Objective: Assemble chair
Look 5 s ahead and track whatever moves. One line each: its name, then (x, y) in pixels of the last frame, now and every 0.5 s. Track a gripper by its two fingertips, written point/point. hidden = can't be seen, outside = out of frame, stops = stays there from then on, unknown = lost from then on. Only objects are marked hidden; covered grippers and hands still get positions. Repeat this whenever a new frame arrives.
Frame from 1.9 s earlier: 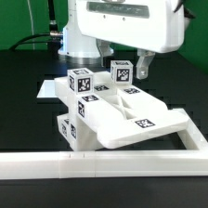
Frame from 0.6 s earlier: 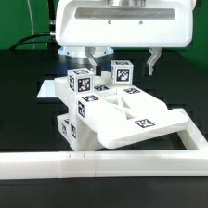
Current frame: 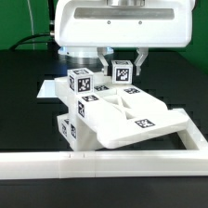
white cube nut with tags: (122, 72) (121, 72) (121, 72) (121, 73) (124, 73) (126, 73) stops
gripper: (113, 75)/(130, 75) (113, 75)/(130, 76) (114, 74)/(130, 76) (116, 74)/(129, 77) (120, 74)/(129, 78) (126, 74)/(130, 78) (121, 72)/(136, 81) (113, 72)/(144, 79) (109, 74)/(148, 78) (106, 75)/(147, 76) (111, 76)/(137, 76)

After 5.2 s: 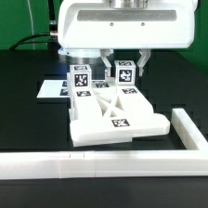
white cube nut with tags: (125, 72) (125, 72) (124, 73) (124, 73) (126, 73) (128, 73) (130, 73) stops
gripper: (116, 76)/(133, 76) (117, 75)/(133, 77) (118, 75)/(132, 77) (121, 75)/(131, 78) (125, 75)/(131, 79) (129, 75)/(130, 79) (134, 75)/(131, 79) (130, 73)/(133, 82) (124, 73)/(139, 82) (114, 74)/(144, 81) (112, 76)/(148, 80)

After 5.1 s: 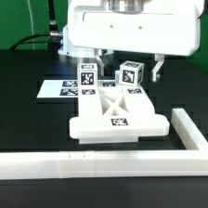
white cube nut with tags: (132, 73) (128, 73) (128, 73) (129, 73) (131, 73) (133, 73) (136, 73) (137, 73) (139, 73) stops
gripper: (111, 76)/(149, 80) (120, 77)/(138, 79) (122, 77)/(137, 79) (124, 77)/(136, 80) (128, 76)/(136, 81) (134, 76)/(136, 81) (138, 76)/(136, 81) (143, 76)/(138, 81) (135, 71)/(138, 84) (127, 72)/(146, 83) (122, 73)/(152, 81)

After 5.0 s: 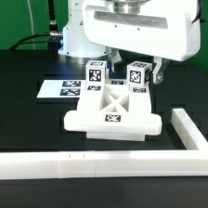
white cube nut with tags: (139, 73) (138, 73) (136, 73) (137, 72) (139, 72) (141, 72) (144, 72) (147, 72) (147, 72) (149, 72) (150, 72)
white chair assembly: (115, 104) (115, 104) (114, 103) (112, 102) (111, 102) (111, 102) (113, 101) (116, 101) (116, 101) (117, 100) (118, 99)
gripper: (122, 73)/(152, 81) (124, 75)/(147, 78) (129, 75)/(142, 78) (132, 74)/(141, 79) (135, 74)/(139, 79) (139, 74)/(138, 79) (145, 73)/(139, 79) (148, 73)/(143, 79) (148, 73)/(143, 79) (147, 70)/(144, 84) (140, 68)/(153, 81)

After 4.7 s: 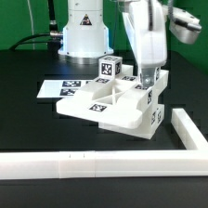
white cube nut with tags: (150, 72) (150, 72) (150, 72) (150, 72) (150, 72) (150, 72) (154, 72) (157, 72) (158, 72) (160, 72) (162, 73)
white chair assembly: (118, 99) (118, 99) (118, 99) (118, 99) (119, 99) (119, 99) (121, 98) (124, 99) (126, 99) (129, 101) (133, 103)
gripper: (143, 69)/(147, 83) (137, 68)/(155, 80) (134, 70)/(165, 78) (134, 73)/(168, 76) (142, 73)/(158, 75) (143, 73)/(157, 76) (147, 72)/(156, 77) (153, 72)/(157, 77) (158, 71)/(156, 78) (163, 72)/(158, 78) (165, 72)/(160, 78)

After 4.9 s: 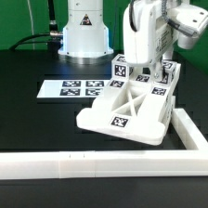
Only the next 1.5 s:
white cube nut with tags: (162, 72) (164, 75) stops
white chair assembly: (132, 102) (138, 108) (142, 109) (142, 110)
gripper: (165, 72)/(160, 78) (166, 69)/(159, 81) (157, 69)/(166, 82) (153, 69)/(169, 81)

